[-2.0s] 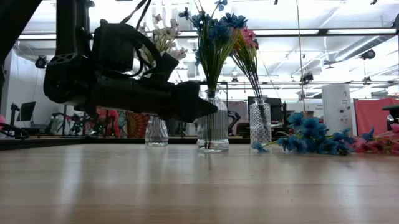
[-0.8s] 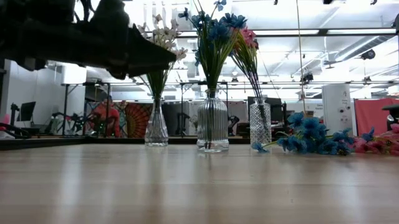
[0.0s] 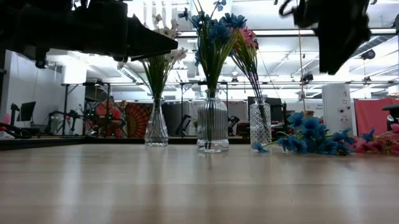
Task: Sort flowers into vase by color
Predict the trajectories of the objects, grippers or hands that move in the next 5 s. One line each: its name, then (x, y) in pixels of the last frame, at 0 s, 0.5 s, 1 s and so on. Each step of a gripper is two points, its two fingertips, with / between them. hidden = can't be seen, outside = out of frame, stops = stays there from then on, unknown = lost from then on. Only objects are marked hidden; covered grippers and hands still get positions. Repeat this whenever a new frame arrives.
blue flower bunch: (307, 137) (307, 137) (307, 137) (315, 136) (323, 136) (336, 127) (347, 86) (353, 60) (354, 26) (352, 19) (345, 22)
diamond-patterned glass vase: (261, 123) (261, 123) (261, 123) (261, 123) (261, 123) (261, 123) (244, 123) (240, 123) stops
pink flower bunch: (246, 67) (246, 67) (246, 67) (246, 67) (246, 67) (246, 67) (232, 68) (229, 68) stops
robot's left gripper: (169, 49)/(176, 46) (172, 44)/(180, 43) (170, 55)/(178, 56) (169, 58)/(178, 60) (169, 59)/(177, 61) (170, 58)/(176, 61) (184, 13)/(191, 15) outside outside outside outside
robot's right gripper: (325, 68)/(332, 71) (301, 109)/(312, 109) (288, 126)/(302, 124) (287, 141)/(302, 138) (295, 146)/(302, 145) (296, 141)/(297, 141) (291, 90)/(291, 91) (303, 62)/(303, 63) (324, 17)/(324, 19) (309, 3)/(308, 5) (301, 4)/(300, 5)

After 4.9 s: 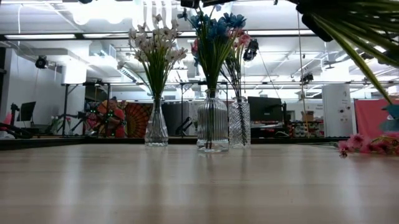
blue flower bunch: (346, 22) (341, 20) (332, 19) (307, 20) (288, 19) (287, 12) (280, 19) (275, 44) (274, 43) (251, 21) (236, 2)
robot's right gripper: (302, 2)/(301, 3) (300, 7)/(299, 9) outside outside outside outside outside/(264, 17) outside/(248, 28) outside/(229, 34) (221, 14)/(224, 20) outside

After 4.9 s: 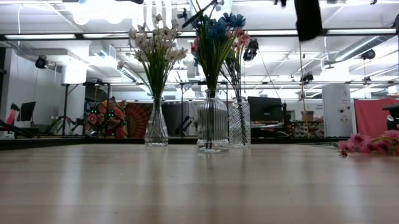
blue flower bunch: (227, 1) (270, 2) (262, 1) (238, 1) (263, 1) (265, 1) (264, 1) (263, 1) (263, 1) (261, 1) (258, 1)
robot's left gripper: outside outside (208, 23)/(206, 21) (181, 50)/(182, 49) (193, 78)/(201, 76) (193, 95)/(204, 93) (193, 97)/(206, 93) (192, 107)/(205, 107) (207, 120)/(223, 121) stops
robot's right gripper: outside (262, 0)/(263, 2) (259, 28)/(259, 29) (229, 9)/(228, 9) (255, 11)/(255, 11) (258, 16)/(257, 16) (256, 23)/(255, 24) (256, 23)/(255, 24) (254, 26)/(254, 26) (252, 24)/(252, 24) (249, 17)/(249, 18)

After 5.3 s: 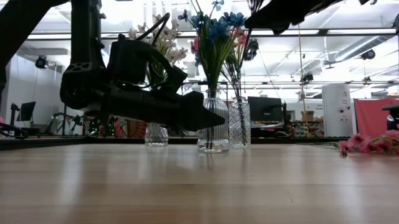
blue flower bunch: (255, 1) (241, 14) (227, 27) (223, 33) (220, 41) (214, 48) (214, 51) (211, 52) stops
robot's right gripper: (247, 22)/(247, 23) (228, 40)/(228, 40) (219, 49)/(219, 49) (216, 56)/(216, 56) (216, 59)/(216, 60) (214, 75)/(214, 75) (215, 79)/(215, 79) (220, 79)/(221, 79) (226, 50)/(227, 54) (221, 39)/(222, 44) (214, 45)/(216, 48)

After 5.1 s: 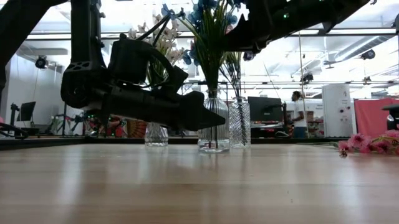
robot's right gripper: (215, 45)/(216, 46) (215, 48)/(215, 48) (216, 53)/(216, 53) (218, 59)/(218, 59) (217, 71)/(217, 71) (218, 64)/(219, 65) (219, 55)/(221, 59) (213, 50)/(215, 53) (214, 53)/(214, 53) (214, 59)/(214, 59) (214, 71)/(214, 71)

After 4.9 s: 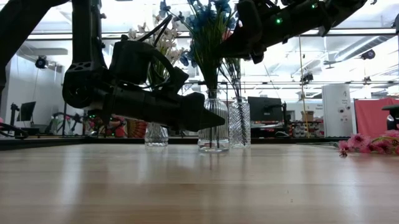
robot's right gripper: (214, 68)/(214, 68) (217, 75)/(217, 75) (220, 67)/(223, 70) (221, 47)/(225, 54) (216, 35)/(219, 41) (217, 46)/(217, 46) (216, 61)/(216, 61) (218, 64)/(218, 65) (222, 55)/(225, 60) (232, 56)/(236, 64) (211, 50)/(216, 57)

